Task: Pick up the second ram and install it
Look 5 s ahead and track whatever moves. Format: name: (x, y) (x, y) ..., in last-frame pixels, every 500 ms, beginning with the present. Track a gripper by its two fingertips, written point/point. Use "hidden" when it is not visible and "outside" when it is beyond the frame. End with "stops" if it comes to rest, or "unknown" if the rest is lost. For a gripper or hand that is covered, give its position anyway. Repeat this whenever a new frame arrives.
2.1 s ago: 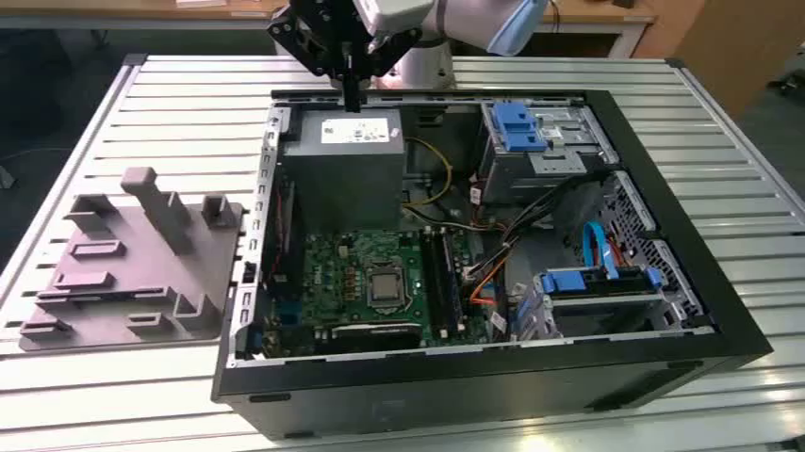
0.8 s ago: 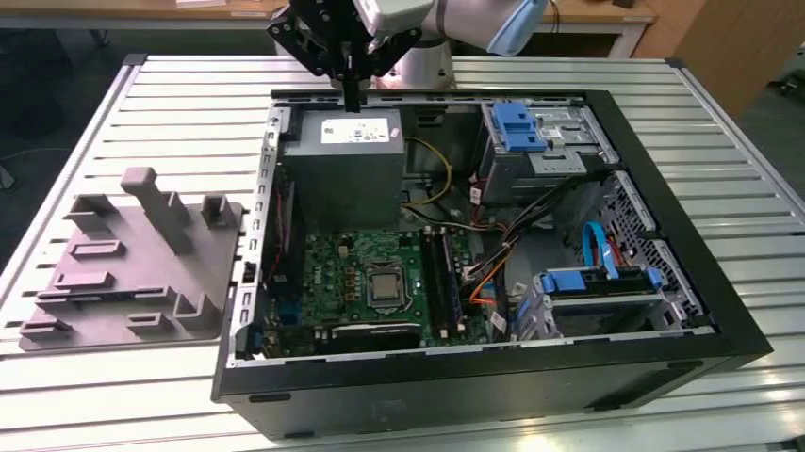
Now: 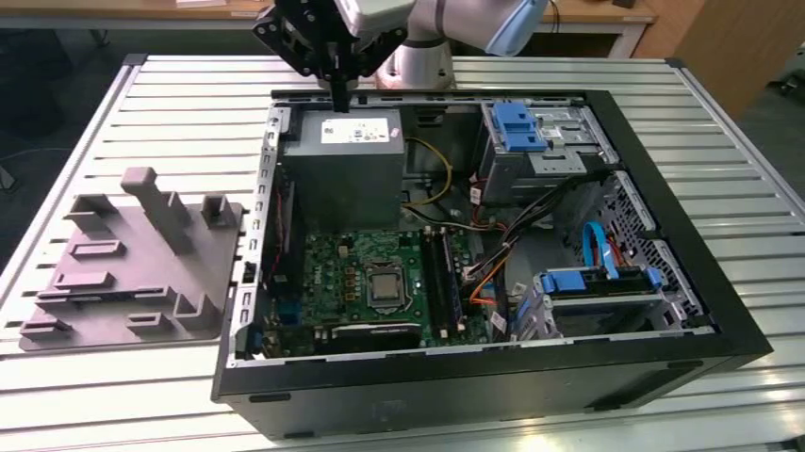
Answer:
gripper: (344, 114)/(344, 114) (334, 115)/(334, 115) (322, 115)/(322, 115) (307, 116)/(307, 116) (291, 116)/(291, 116) (275, 117)/(275, 117) (258, 117)/(258, 117) (242, 118)/(241, 118) (227, 119)/(226, 119) (211, 120)/(211, 120) (197, 121)/(197, 121)

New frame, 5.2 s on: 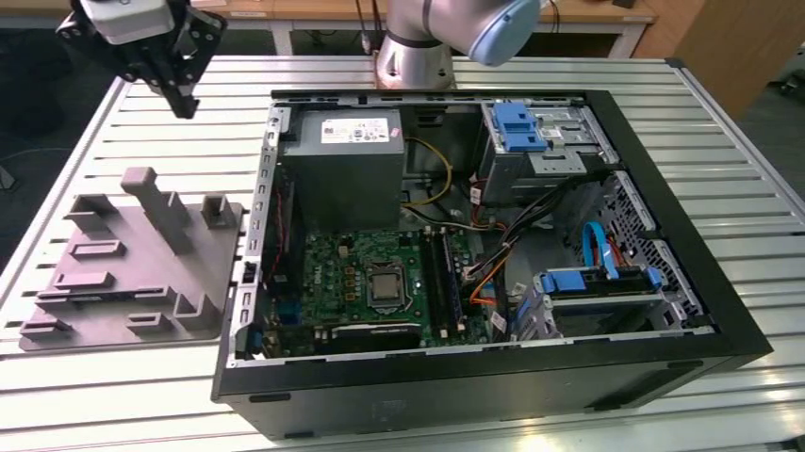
gripper: (191, 121)/(191, 121) (175, 123)/(175, 123) (160, 125)/(160, 125) (143, 128)/(142, 128) (130, 131)/(130, 131) (119, 138)/(118, 138) (107, 146)/(106, 146) (94, 155)/(94, 155) (83, 164)/(83, 164) (77, 176)/(77, 176) (74, 189)/(74, 189)

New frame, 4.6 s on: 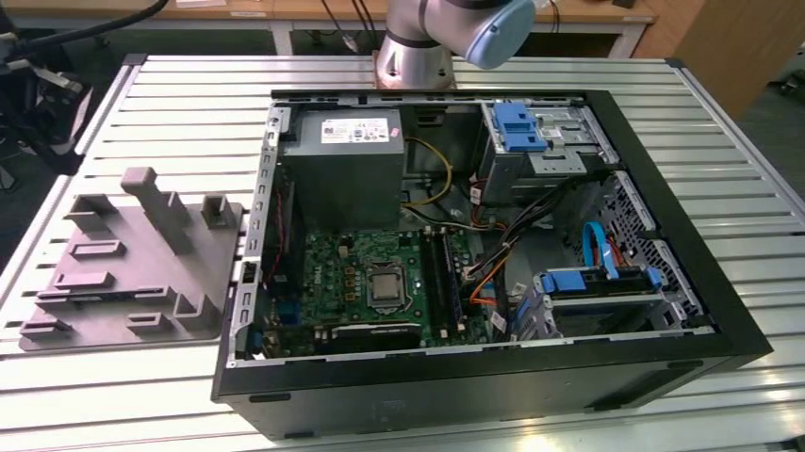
gripper: (76, 179)/(76, 179) (73, 192)/(73, 192) (69, 203)/(69, 203) (66, 215)/(66, 215) (66, 230)/(66, 230) (66, 242)/(66, 242) (70, 251)/(70, 251) (73, 255)/(73, 255) (78, 260)/(77, 260) stops

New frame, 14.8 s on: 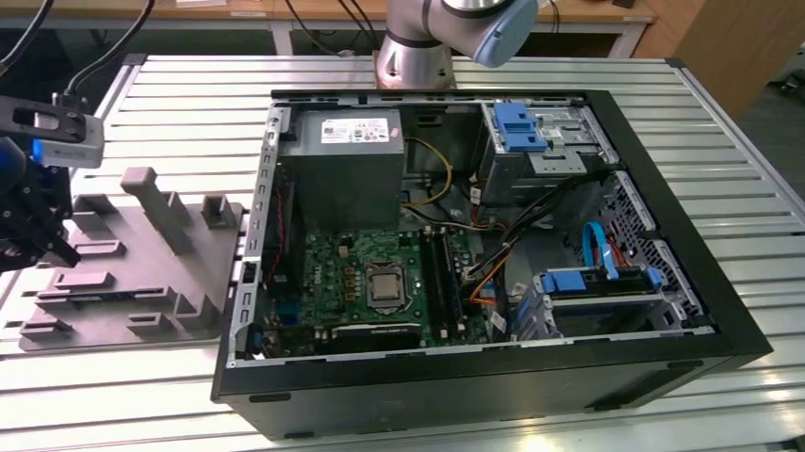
gripper: (74, 271)/(74, 271) (74, 271)/(74, 271) (76, 273)/(76, 273) (79, 275)/(79, 276) (82, 278)/(82, 278) (87, 282)/(87, 282) (91, 285)/(91, 285) (92, 286)/(92, 286) (94, 287)/(94, 288) stops

